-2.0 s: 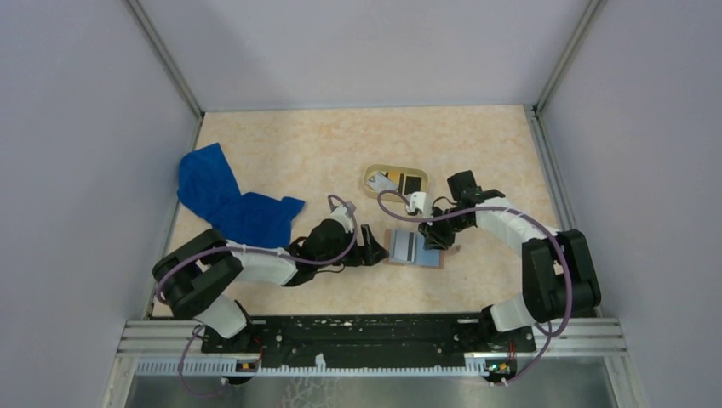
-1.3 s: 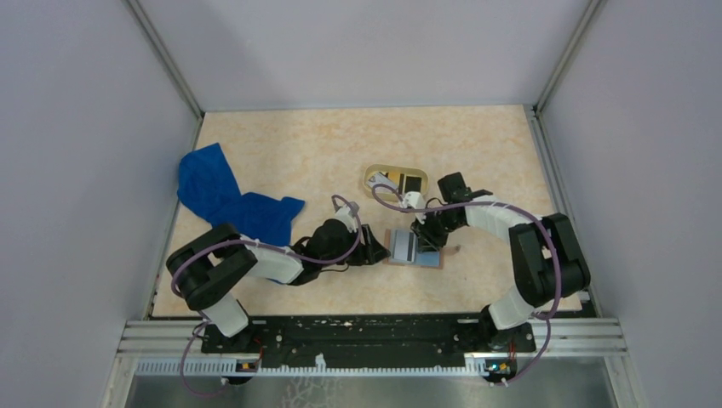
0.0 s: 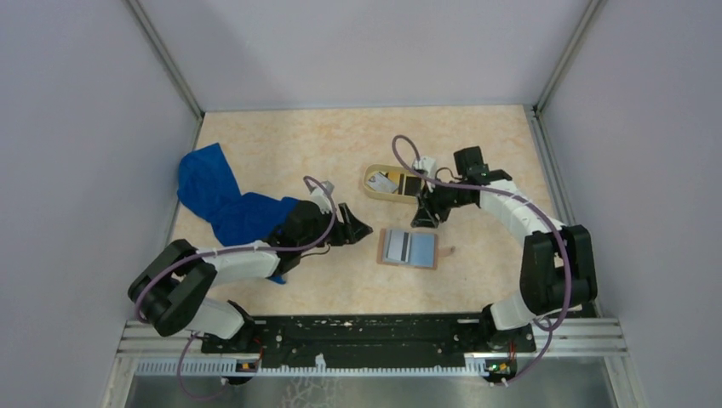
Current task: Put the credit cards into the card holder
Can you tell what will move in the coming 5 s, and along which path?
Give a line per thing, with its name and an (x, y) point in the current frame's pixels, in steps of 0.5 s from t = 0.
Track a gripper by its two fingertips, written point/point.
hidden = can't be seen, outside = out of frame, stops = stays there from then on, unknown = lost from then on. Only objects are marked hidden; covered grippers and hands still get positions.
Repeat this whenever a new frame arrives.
robot's left gripper: (357, 230)/(371, 229) (368, 247)/(386, 244) (376, 248)/(393, 245) (377, 251)/(392, 248) (377, 255)/(391, 252) (382, 255)/(392, 253) (388, 253)/(397, 250) (392, 247)/(395, 247) (377, 242)/(381, 242) (384, 239)/(389, 241) (381, 249)/(397, 255)
robot's right gripper: (411, 224)/(415, 216) (411, 251)/(415, 247) (408, 249)/(412, 246) (408, 250)/(411, 248) (408, 250)/(411, 248) (408, 251)/(411, 249) (408, 252)/(410, 251) (409, 251)/(413, 248) (417, 226)/(421, 219) (425, 220)/(431, 215) (426, 223)/(431, 219)

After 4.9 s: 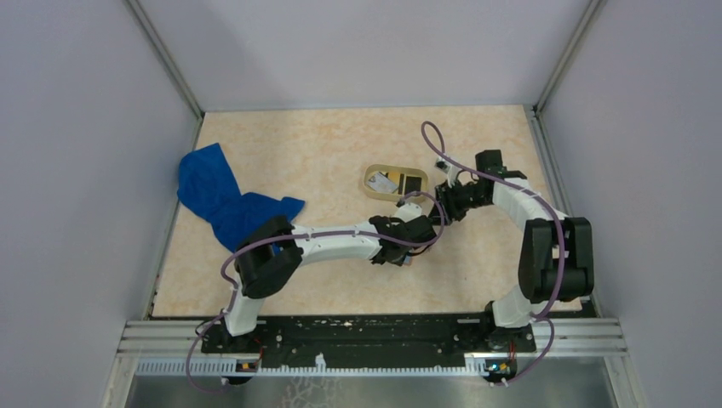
robot's left gripper: (380, 248)/(393, 254) (391, 249)/(409, 257) (399, 252)/(421, 263) (401, 250)/(423, 260) (405, 250)/(423, 257) (408, 252)/(425, 259) (406, 249)/(422, 255) (375, 247)/(389, 248) (380, 248)/(394, 248) (379, 247)/(393, 247) (384, 241)/(396, 241)
robot's right gripper: (426, 223)/(431, 218) (425, 226)/(430, 222) (423, 226)/(428, 223) (423, 227)/(428, 223) (418, 230)/(421, 228) (412, 234)/(414, 233) (414, 240)/(415, 239) (414, 241)/(415, 240) (411, 237)/(412, 235) (414, 225)/(417, 220) (427, 235)/(435, 228)

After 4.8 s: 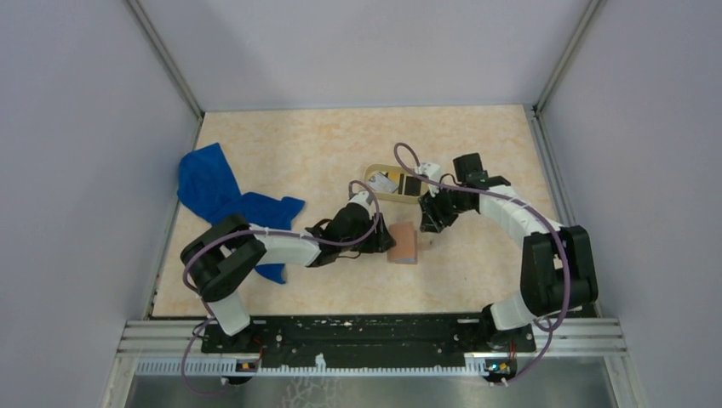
robot's left gripper: (381, 242)/(394, 242) (385, 241)/(397, 241) (387, 244)/(397, 244) (393, 254)/(400, 253) (394, 255)/(403, 255) (385, 250)/(396, 252) (385, 238)/(393, 239) (390, 239)/(398, 241) stops
robot's right gripper: (422, 229)/(429, 221) (431, 241)/(435, 238) (430, 240)/(430, 240) (417, 223)/(417, 223) (412, 222)/(418, 214) (425, 226)/(432, 221) stops

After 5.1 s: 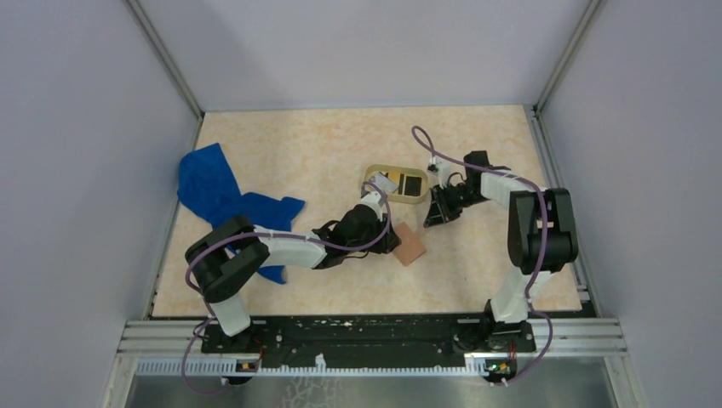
robot's right gripper: (425, 225)/(426, 224) (425, 225)/(426, 225) (425, 224)/(426, 223) (424, 221)/(424, 221) (415, 227)/(415, 227) (418, 231)/(418, 231) (415, 233)/(415, 233) stops

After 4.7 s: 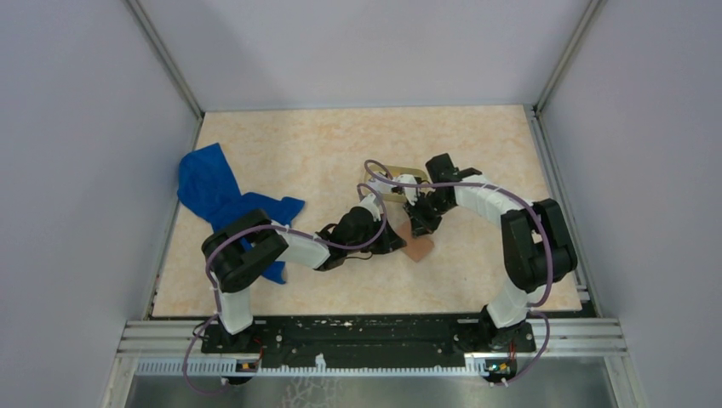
robot's right gripper: (413, 236)/(413, 236) (412, 237)/(412, 237) (417, 243)/(417, 243) (419, 237)/(422, 232) (423, 228)/(429, 221) (425, 227)/(428, 224) (425, 223)/(427, 221) (425, 222)/(427, 221) (426, 220)/(426, 219) (424, 223)/(424, 223) (418, 228)/(418, 228)

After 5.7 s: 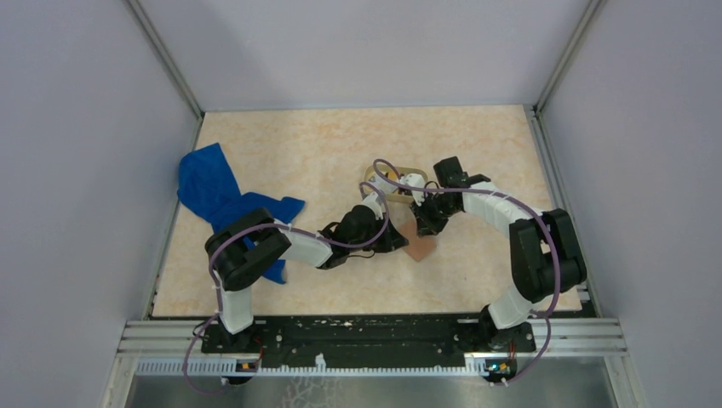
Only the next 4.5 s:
robot's left gripper: (408, 242)/(408, 242) (408, 242)/(408, 242) (408, 242)/(408, 242) (408, 242)/(408, 242) (408, 242)/(408, 242) (408, 242)/(408, 242) (408, 242)/(408, 242) (404, 241)/(408, 242) (364, 203)/(385, 214) (323, 198)/(340, 218)
robot's right gripper: (418, 234)/(418, 234) (418, 236)/(418, 236) (418, 236)/(418, 236) (418, 236)/(418, 236) (418, 237)/(418, 237) (417, 237)/(417, 237) (416, 239)/(416, 239) (415, 237)/(421, 229) (454, 185)/(486, 166) (457, 161)/(492, 147)

